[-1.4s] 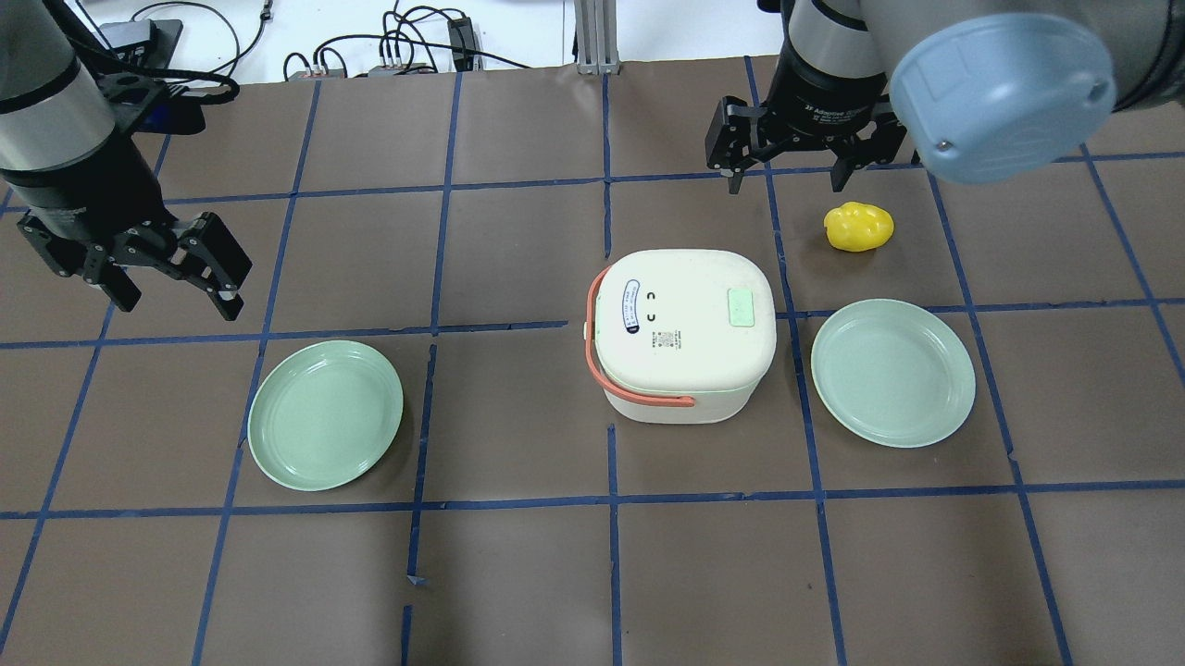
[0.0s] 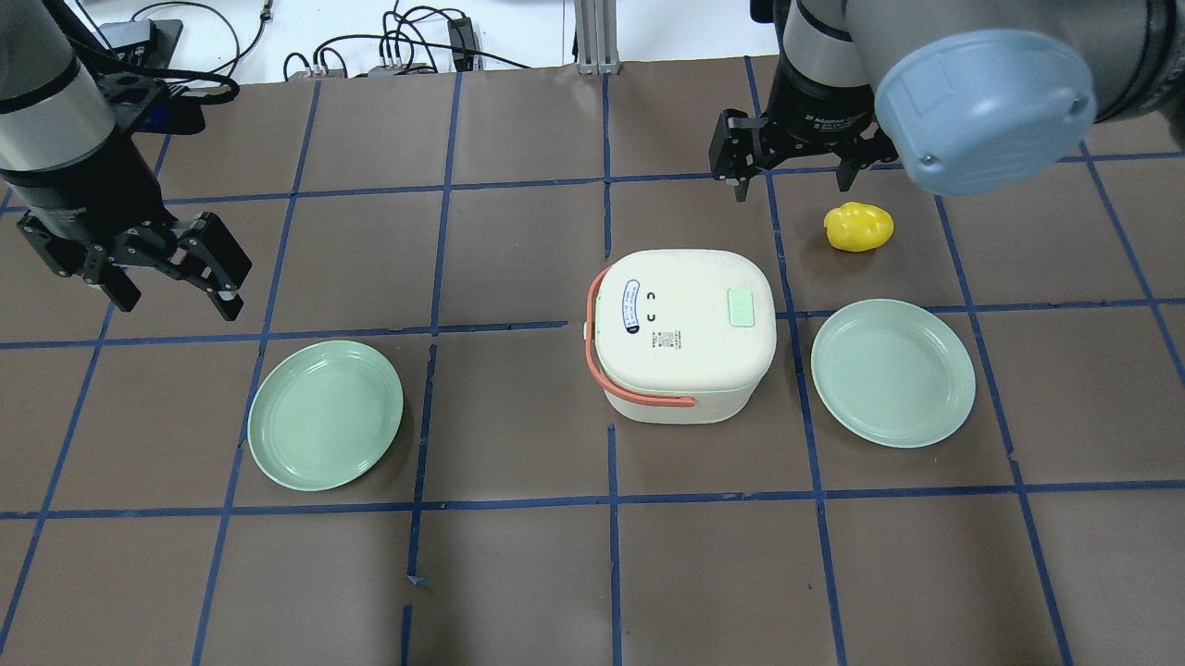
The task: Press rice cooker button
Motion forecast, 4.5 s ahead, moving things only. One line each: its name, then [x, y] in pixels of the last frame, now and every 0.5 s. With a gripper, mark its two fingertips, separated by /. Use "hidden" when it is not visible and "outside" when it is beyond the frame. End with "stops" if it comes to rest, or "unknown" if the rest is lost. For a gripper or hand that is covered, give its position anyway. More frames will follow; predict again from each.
white rice cooker lid: [685, 318] [685, 318] [685, 318] [685, 318] [685, 318] [685, 318] [686, 317] [687, 316] [654, 299] [615, 279]
robot's right gripper: [741, 192]/[836, 184] [720, 214]/[812, 211] [723, 236]/[801, 235] [755, 257]/[760, 257] [753, 272]/[754, 272] [742, 281]/[742, 281] [740, 300]/[741, 300] [739, 290]/[741, 291] [738, 201]/[788, 204] [764, 163]/[860, 162]

